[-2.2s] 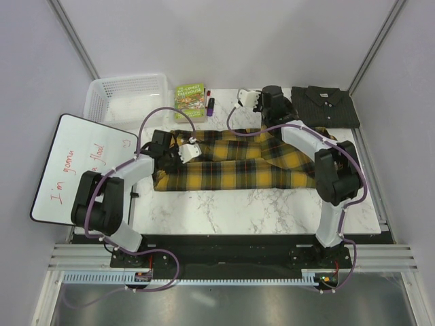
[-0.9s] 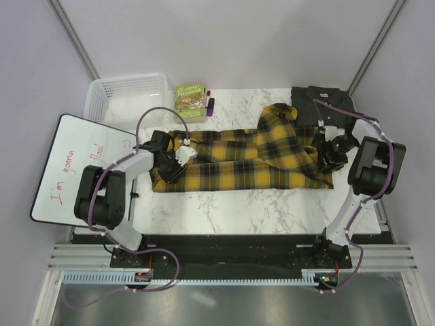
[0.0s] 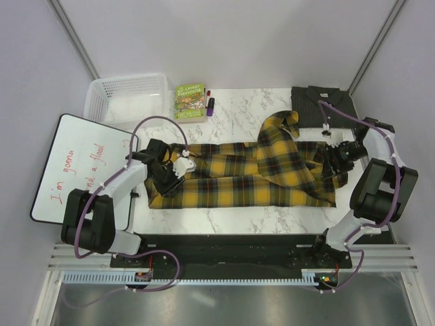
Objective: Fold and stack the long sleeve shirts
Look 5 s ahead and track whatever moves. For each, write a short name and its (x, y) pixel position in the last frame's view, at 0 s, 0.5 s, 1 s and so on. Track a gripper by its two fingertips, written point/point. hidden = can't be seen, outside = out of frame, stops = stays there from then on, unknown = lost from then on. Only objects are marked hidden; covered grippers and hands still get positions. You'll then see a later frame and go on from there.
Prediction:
robot's left gripper: (171, 190)/(174, 196) (190, 147)/(197, 157) (194, 150)/(202, 160) (191, 155)/(199, 166) (190, 157)/(198, 167) (186, 157)/(195, 167) (181, 158)/(190, 166) (169, 155)/(179, 161) stops
robot's right gripper: (321, 179)/(328, 176) (302, 152)/(310, 150) (279, 119)/(292, 117) (275, 113)/(275, 113) (255, 100)/(255, 100) (264, 98)/(264, 98) (257, 123)/(257, 123) (237, 158)/(237, 157) (236, 165)/(242, 150) (242, 151)/(254, 149) (240, 152)/(242, 152)

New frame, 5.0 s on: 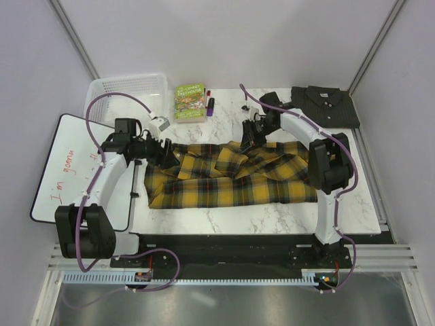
robot's left gripper: (169, 156)/(179, 163) (169, 158)/(179, 165) (169, 158)/(179, 164) (154, 156)/(164, 159) (152, 157)/(163, 160) (152, 156)/(163, 159) (152, 156)/(163, 159) (153, 160)/(164, 161) (168, 171)/(176, 170) (183, 178)/(191, 177) (183, 175)/(192, 174)
robot's right gripper: (240, 152)/(242, 152) (254, 155)/(264, 156) (247, 155)/(249, 156) (203, 162)/(203, 162) (230, 149)/(239, 146) (243, 151)/(255, 151) (238, 153)/(238, 153) (190, 180)/(195, 175) (254, 150)/(259, 142) (284, 159)/(289, 148) (288, 158)/(293, 145)

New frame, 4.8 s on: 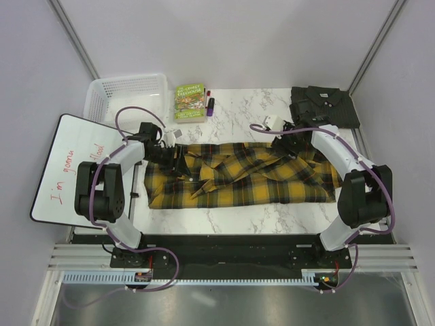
robot's left gripper: (182, 175)/(191, 175) (186, 175)/(194, 174) (191, 173)/(192, 173) (188, 158)/(188, 158) (176, 154)/(176, 154) (170, 160)/(170, 160) (167, 155)/(172, 155) (167, 163)/(178, 166) (175, 174)/(184, 179) (179, 168)/(179, 168) (172, 180)/(172, 180)
robot's right gripper: (286, 156)/(292, 143) (286, 158)/(291, 144) (286, 152)/(287, 149) (290, 151)/(290, 151) (285, 169)/(286, 165) (283, 176)/(285, 170) (283, 166)/(288, 158) (288, 171)/(292, 162) (290, 172)/(294, 164) (294, 167)/(294, 167) (298, 171)/(298, 171)

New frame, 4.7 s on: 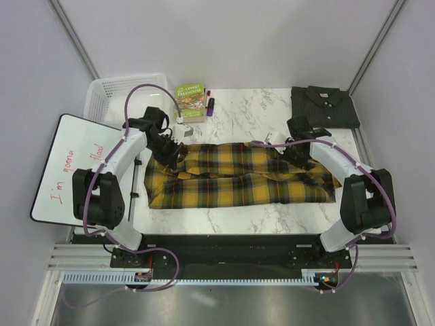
yellow and black plaid shirt: (241, 175) (241, 175) (241, 175) (241, 175) (241, 175) (243, 175) (241, 176) (241, 184) (240, 192) (232, 191) (223, 186)
robot's left gripper: (176, 168)/(176, 168) (169, 175)/(169, 175) (173, 163)/(173, 163) (170, 156)/(170, 156) (168, 187)/(170, 188) (180, 162)/(183, 165) (179, 184)/(181, 185) (186, 211)/(187, 213) (199, 195)/(200, 196) (176, 177)/(177, 178) (172, 178)/(173, 179)
robot's right gripper: (296, 165)/(296, 165) (297, 176)/(300, 168) (297, 175)/(301, 166) (303, 164)/(303, 164) (302, 183)/(306, 173) (302, 166)/(304, 164) (305, 185)/(306, 184) (318, 171)/(320, 169) (316, 164)/(319, 162) (294, 164)/(296, 162) (255, 129)/(258, 124)

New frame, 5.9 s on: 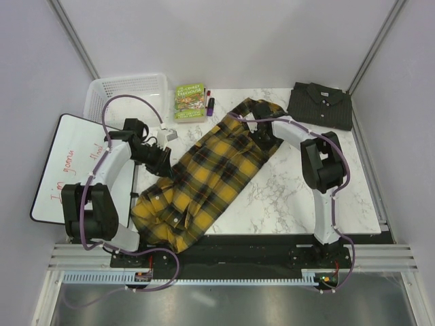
yellow and black plaid shirt: (207, 176) (214, 169) (226, 169) (229, 171) (232, 168) (233, 166) (235, 164) (241, 160) (244, 158) stops
robot's left gripper: (172, 175)/(173, 176) (183, 191)/(184, 193) (205, 217)/(205, 218) (190, 165)/(198, 177) (187, 167)/(196, 182) (198, 182)/(204, 198) (196, 196)/(200, 206) (219, 206)/(222, 214) (206, 196)/(204, 217) (202, 201)/(197, 222) (213, 202)/(206, 222)
robot's right gripper: (265, 152)/(267, 151) (265, 119)/(268, 116) (274, 119)/(278, 117) (230, 148)/(234, 148) (229, 144)/(233, 144) (246, 150)/(254, 146) (257, 161)/(262, 159) (260, 145)/(266, 141) (287, 181)/(290, 166) (289, 213)/(285, 195) (279, 215)/(272, 199)

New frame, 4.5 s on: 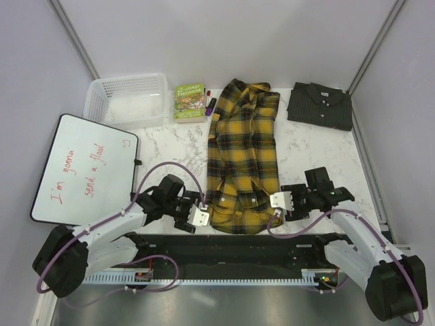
yellow and black plaid shirt: (244, 158) (244, 158) (244, 158) (244, 164) (244, 166) (245, 148) (244, 139) (243, 142) (243, 162) (239, 160) (239, 159)
robot's left gripper: (201, 202)/(196, 223) (212, 201)/(206, 221) (216, 208)/(212, 219) (215, 224)/(215, 224) (211, 228)/(211, 228) (216, 171)/(216, 171) (217, 150)/(217, 150) (215, 161)/(215, 161) (214, 178)/(214, 178) (201, 168)/(204, 171) (200, 181)/(202, 186)
robot's right gripper: (289, 212)/(286, 194) (279, 215)/(273, 199) (272, 211)/(267, 200) (273, 215)/(273, 215) (278, 219)/(278, 219) (274, 173)/(274, 173) (269, 158)/(269, 158) (267, 170)/(267, 170) (271, 189)/(271, 189) (274, 185)/(277, 179) (271, 184)/(272, 182)

